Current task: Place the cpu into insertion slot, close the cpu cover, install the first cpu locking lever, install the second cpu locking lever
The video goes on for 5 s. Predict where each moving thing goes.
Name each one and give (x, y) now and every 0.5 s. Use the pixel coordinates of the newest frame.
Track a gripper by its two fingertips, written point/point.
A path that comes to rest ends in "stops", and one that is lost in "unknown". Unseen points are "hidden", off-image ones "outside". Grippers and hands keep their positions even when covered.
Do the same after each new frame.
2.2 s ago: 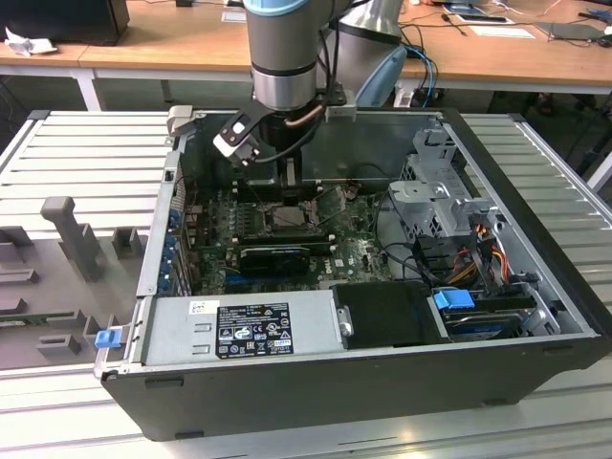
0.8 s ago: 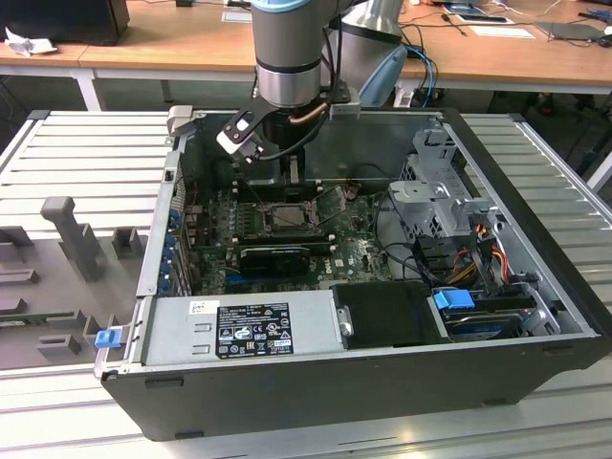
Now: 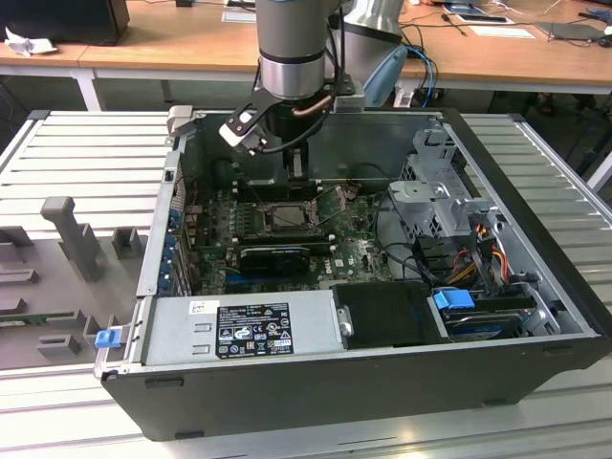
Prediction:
gripper: (298, 208)/(298, 208) (301, 206)/(301, 206) (310, 206)/(310, 205) (315, 205)/(315, 205) (318, 204)/(318, 204) (330, 203)/(330, 203) (333, 203)/(333, 203) (336, 202)/(336, 202) (345, 202)/(345, 201) (353, 201)/(353, 201) (359, 203)/(359, 202)

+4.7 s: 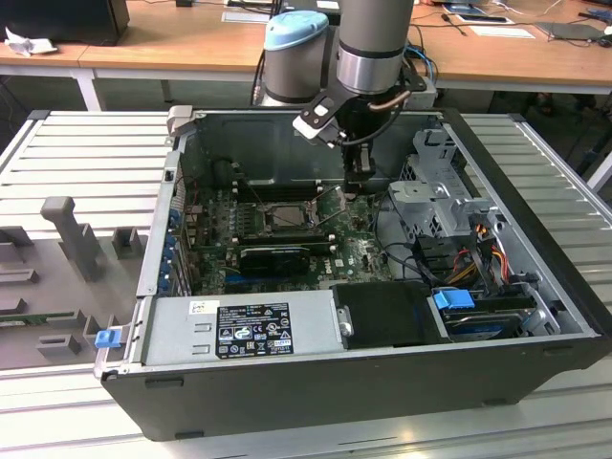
metal cpu cover: (328, 205) (328, 205) (328, 205) (328, 204) (327, 204) (326, 203) (324, 202) (321, 202) (318, 201) (315, 200) (311, 200)
gripper: (356, 202)/(356, 201) (361, 203)/(361, 203) (362, 206)/(362, 206) (359, 208)/(359, 208) (354, 208)/(354, 208) (352, 208)/(352, 208) (351, 208)/(351, 208) (349, 208)/(349, 208) (344, 208)/(344, 208) (335, 209)/(335, 209) (326, 210)/(326, 210)

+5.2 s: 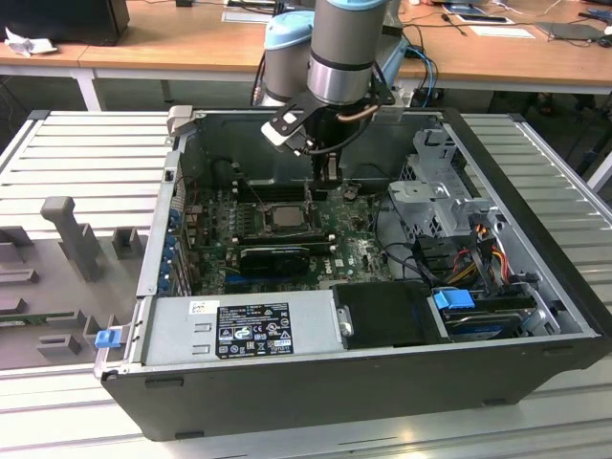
metal cpu cover: (309, 200) (295, 211) (290, 216) stops
gripper: (321, 211)/(321, 210) (312, 215)/(312, 215) (305, 218)/(305, 218) (296, 219)/(296, 219) (293, 219)/(293, 219) (292, 217)/(292, 216) (293, 206)/(293, 206) (293, 198)/(293, 197) stops

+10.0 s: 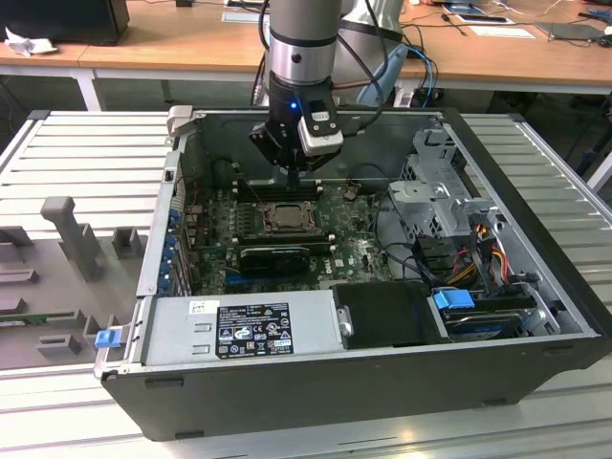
gripper: (295, 199)/(295, 199) (295, 200)/(294, 200) (294, 200)/(294, 200) (289, 200)/(288, 200) (271, 202)/(271, 202) (255, 204)/(255, 204) (236, 204)/(236, 204) (234, 202)/(233, 202) (233, 199)/(233, 199) (233, 196)/(233, 196) (238, 195)/(238, 195)

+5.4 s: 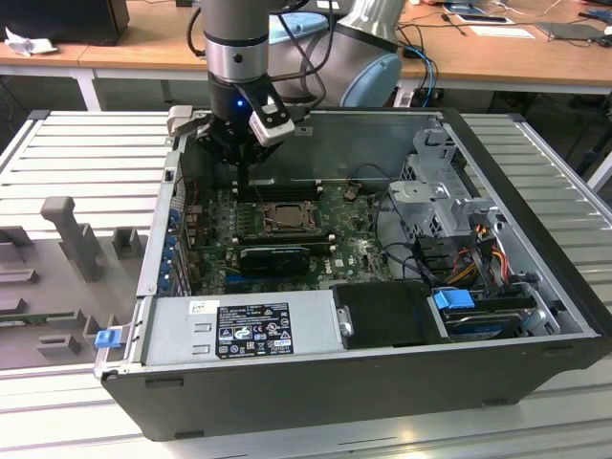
metal cpu locking lever: (257, 190) (276, 193) (283, 194) (283, 194) (283, 194) (283, 194) (283, 195) (284, 196) stops
gripper: (247, 194)/(247, 194) (271, 192)/(271, 192) (278, 190)/(277, 190) (278, 194)/(277, 194) (281, 197)/(280, 197) (285, 198)/(285, 198) (287, 199)/(287, 199) (289, 200)/(289, 200) (291, 202)/(291, 202) (294, 203)/(294, 203) (296, 205)/(296, 205)

